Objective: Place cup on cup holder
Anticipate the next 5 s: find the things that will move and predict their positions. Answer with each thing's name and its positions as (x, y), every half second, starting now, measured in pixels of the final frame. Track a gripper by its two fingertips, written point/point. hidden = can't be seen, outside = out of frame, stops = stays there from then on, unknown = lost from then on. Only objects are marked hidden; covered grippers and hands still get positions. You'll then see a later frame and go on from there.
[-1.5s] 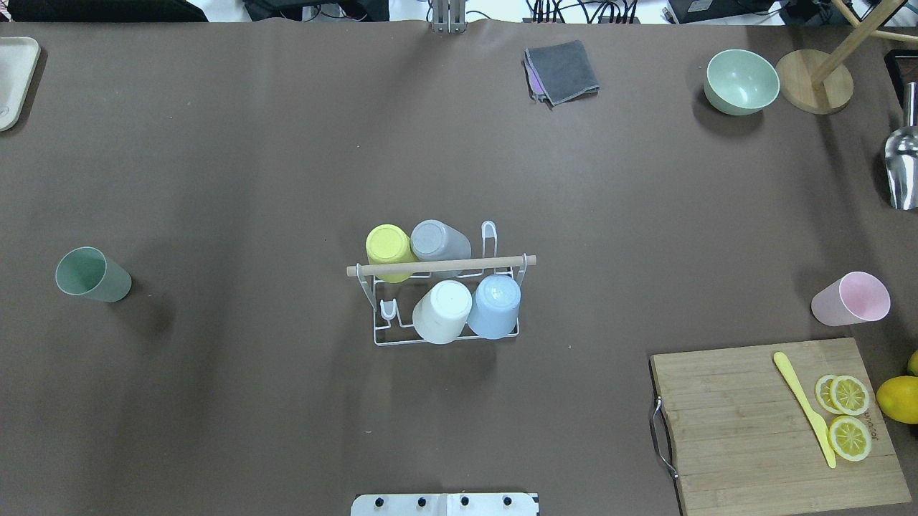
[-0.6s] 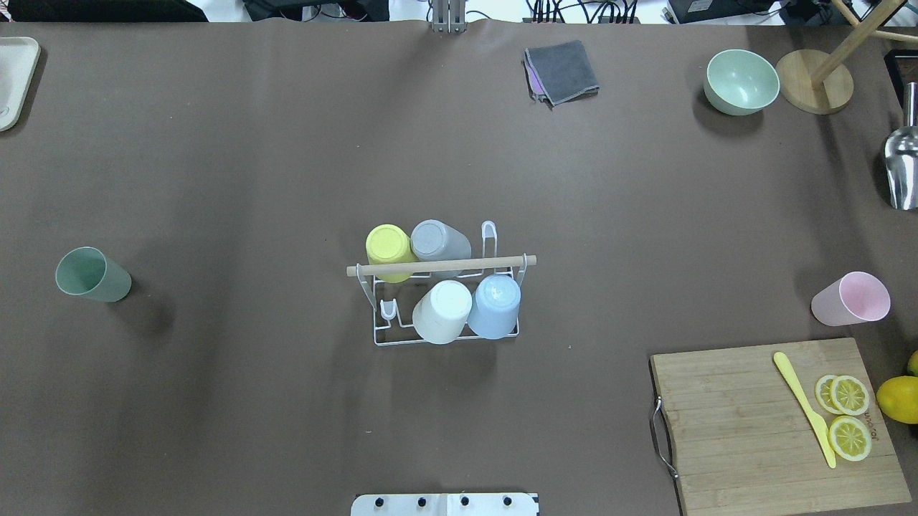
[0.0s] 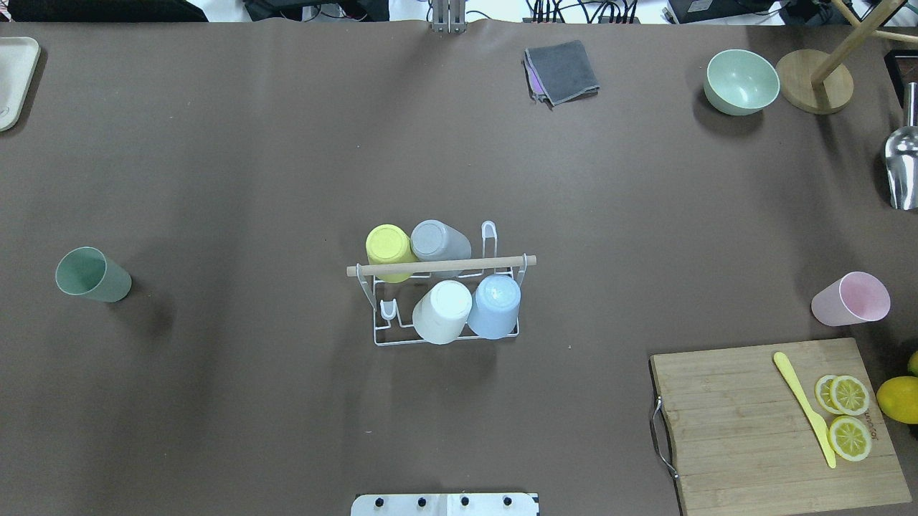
robot's left gripper: outside outside outside outside outside/(55, 197) (52, 224)/(108, 230) (59, 244)/(111, 251) (63, 238)/(114, 243) (74, 234)/(125, 235) (88, 245)/(138, 244) (97, 264)/(145, 263)
robot's right gripper: outside (895, 186)/outside (842, 189)/(901, 190) (803, 218)/(855, 218) (801, 246)/(850, 245) (810, 259)/(860, 257) (808, 270)/(859, 269) (812, 281)/(861, 279) (813, 291)/(863, 289) (816, 301)/(866, 299) (815, 308)/(861, 306)

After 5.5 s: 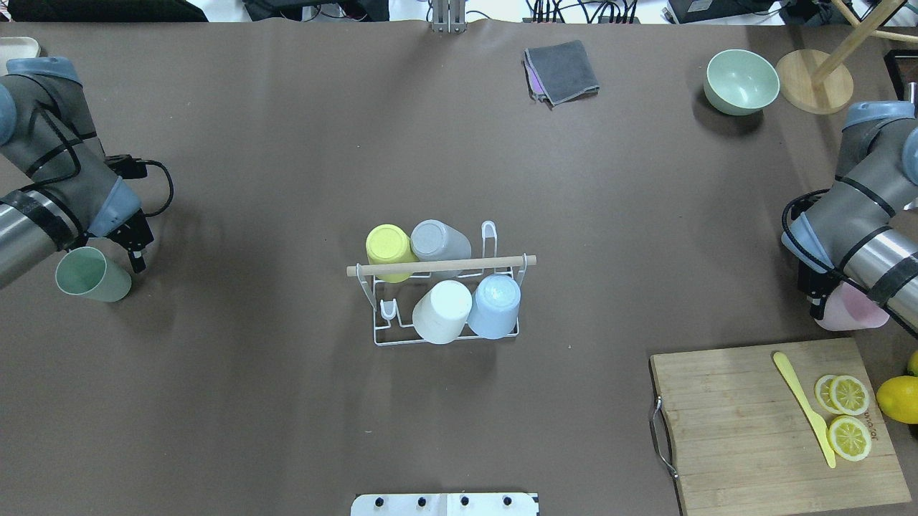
pink cup: (853, 304) (860, 285) (853, 260) (816, 226) (779, 204) (751, 190) (742, 168) (714, 180) (695, 180) (674, 175) (654, 170)
green cup: (93, 275) (93, 275) (95, 276) (97, 280) (89, 275) (73, 261) (39, 232) (23, 192) (50, 171) (86, 161) (123, 152)
robot's left gripper: (91, 272)/(140, 271) (89, 279)/(138, 278) (87, 285)/(135, 285) (96, 295)/(131, 295) (92, 295)/(129, 294) (70, 273)/(109, 276) (41, 238)/(78, 252) (27, 187)/(58, 213) (47, 136)/(74, 169) (89, 116)/(120, 148) (134, 127)/(164, 152)
robot's right gripper: (816, 317)/(854, 315) (817, 308)/(855, 306) (822, 270)/(853, 268) (776, 230)/(800, 234) (744, 207)/(760, 213) (721, 185)/(726, 192) (720, 156)/(707, 167) (696, 173)/(672, 175) (696, 171)/(666, 166) (684, 189)/(650, 176) (658, 178)/(622, 158)

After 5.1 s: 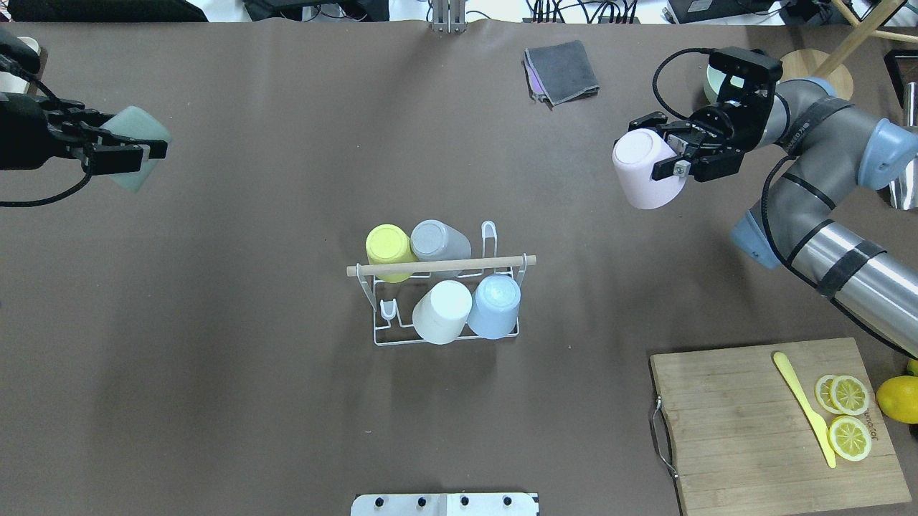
pink cup: (648, 169) (617, 163) (583, 180) (553, 190) (532, 187) (508, 186) (492, 203) (484, 216) (480, 224) (488, 241) (491, 243)
green cup: (132, 149) (130, 154) (131, 158) (131, 160) (131, 161) (131, 161) (131, 162) (132, 163) (134, 163) (140, 160) (159, 150)
robot's left gripper: (135, 126)/(165, 150) (133, 134)/(163, 156) (135, 137)/(165, 158) (135, 139)/(165, 159) (133, 139)/(163, 160) (133, 140)/(164, 160) (133, 141)/(164, 161) (135, 145)/(165, 165) (137, 145)/(167, 165) (144, 140)/(174, 160) (158, 133)/(188, 153)
robot's right gripper: (647, 174)/(612, 152) (618, 172)/(586, 139) (576, 202)/(548, 165) (551, 214)/(523, 176) (532, 206)/(504, 167) (507, 207)/(479, 169) (491, 224)/(463, 187) (481, 242)/(453, 206) (480, 246)/(452, 210) (493, 245)/(455, 196) (519, 213)/(483, 165)

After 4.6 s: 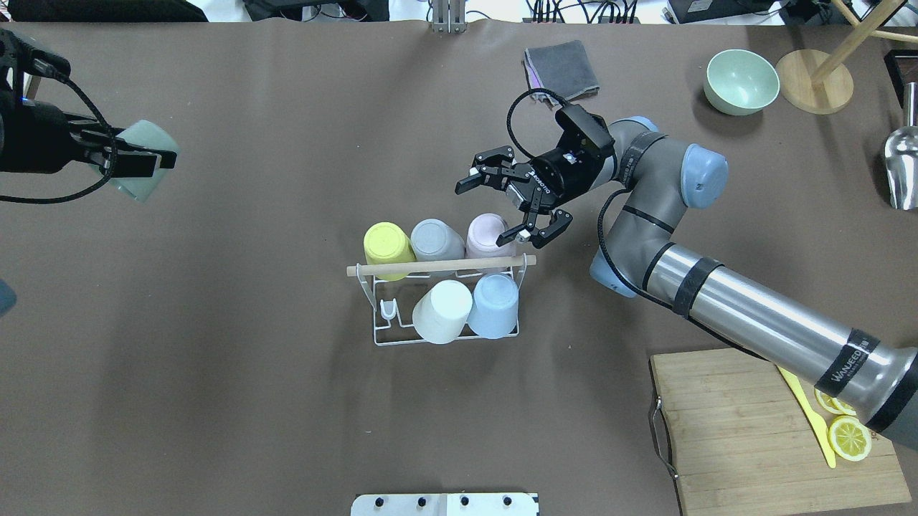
green cup: (141, 159) (163, 149) (216, 116) (236, 94) (291, 177) (349, 264) (358, 286) (369, 287) (377, 285) (386, 286) (392, 287)
robot's left gripper: (144, 140)/(174, 159) (164, 131)/(193, 151) (226, 93)/(253, 116) (248, 66)/(272, 94) (336, 157)/(365, 187) (352, 234)/(387, 270) (358, 260)/(395, 296) (366, 259)/(403, 294) (371, 254)/(408, 287) (382, 258)/(418, 290) (390, 260)/(426, 291)
robot's right gripper: (495, 241)/(457, 193) (527, 210)/(490, 163) (609, 205)/(572, 177) (689, 191)/(655, 191) (698, 194)/(685, 213) (709, 216)/(717, 229) (751, 237)/(774, 236) (826, 258)/(857, 243) (908, 258)/outside outside outside

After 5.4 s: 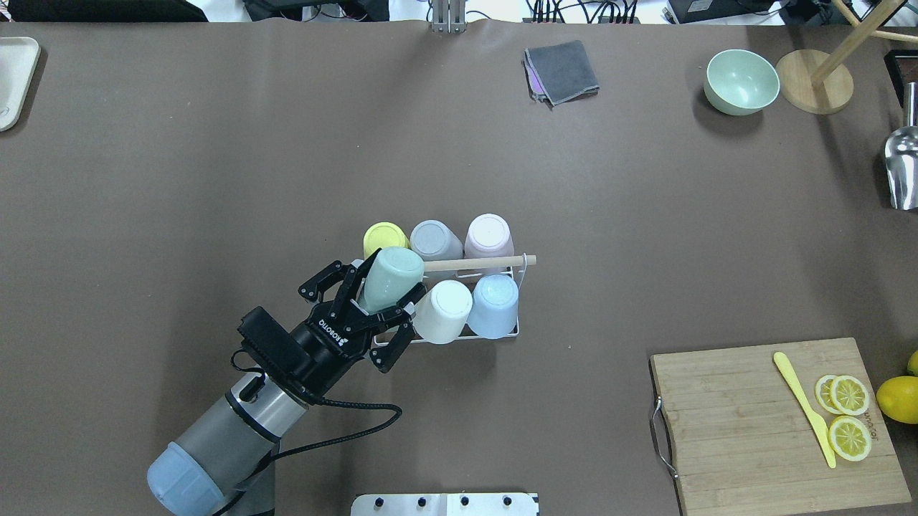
green cup: (390, 282) (388, 283) (387, 288) (389, 297) (392, 307) stops
robot's left gripper: (386, 254)/(422, 285) (384, 254)/(420, 284) (383, 260)/(418, 290) (371, 259)/(419, 301) (367, 244)/(417, 287) (326, 138)/(386, 185) (262, 18)/(322, 71) outside/(219, 45) (63, 51)/(123, 90) outside/(55, 135) outside

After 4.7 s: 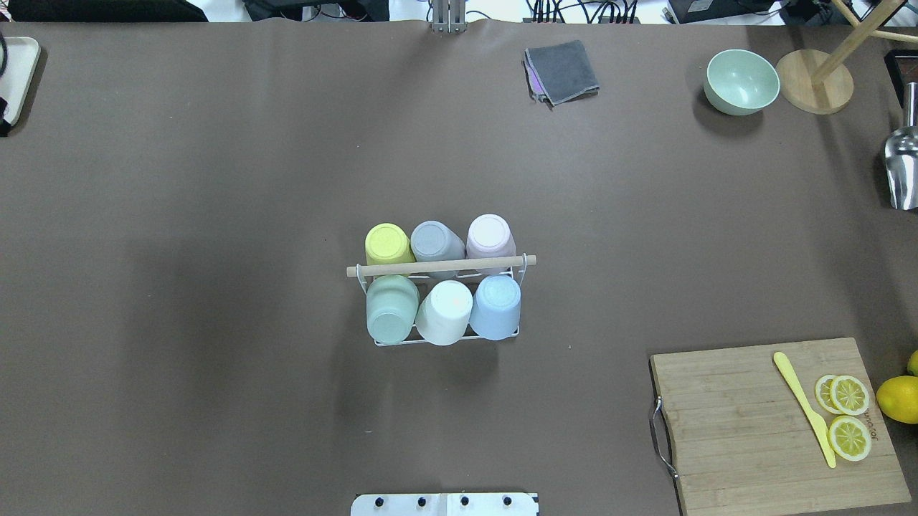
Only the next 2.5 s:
robot's left gripper: outside/(3, 132) outside outside outside stops

